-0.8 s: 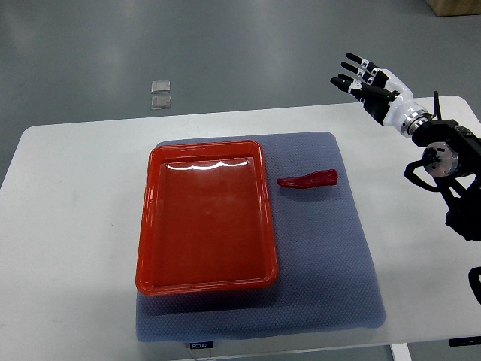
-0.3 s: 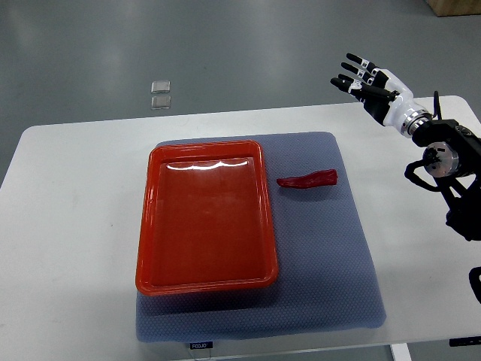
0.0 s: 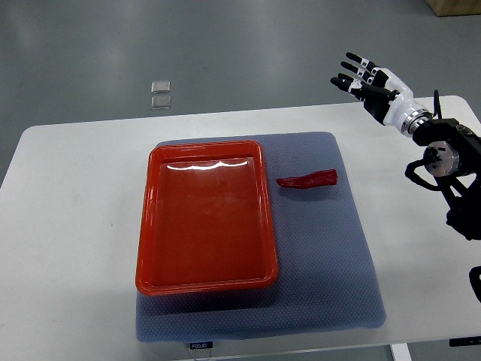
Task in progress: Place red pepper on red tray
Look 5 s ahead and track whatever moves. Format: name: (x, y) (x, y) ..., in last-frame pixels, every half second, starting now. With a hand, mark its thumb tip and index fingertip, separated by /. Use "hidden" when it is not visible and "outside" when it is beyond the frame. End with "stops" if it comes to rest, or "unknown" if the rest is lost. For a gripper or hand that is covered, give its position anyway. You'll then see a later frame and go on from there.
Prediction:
red pepper: (309, 180) (309, 180) (309, 180) (309, 180) (309, 180) (309, 179) (309, 179) (291, 179) (243, 180) (204, 186) (195, 217)
black and white robot hand: (331, 80)/(346, 54) (331, 77)/(346, 51) (334, 81)/(349, 53) (316, 103)/(321, 63) (307, 125)/(304, 83) (314, 149)/(305, 117) (321, 173)/(305, 152) (307, 187)/(287, 173) (262, 186)/(239, 174) (223, 190)/(199, 180) (213, 218)/(189, 210)

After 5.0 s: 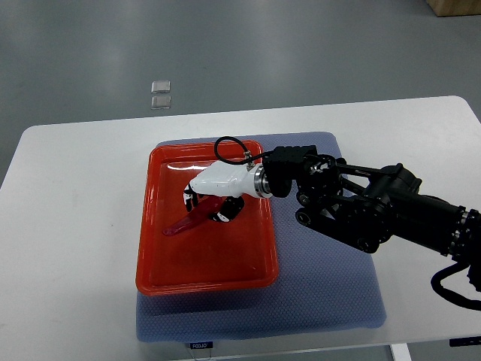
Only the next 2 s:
black and white robot hand: (213, 218)/(189, 210) (226, 187)/(197, 161) (285, 119)/(285, 88) (309, 112)/(320, 86) (328, 108)/(349, 86)

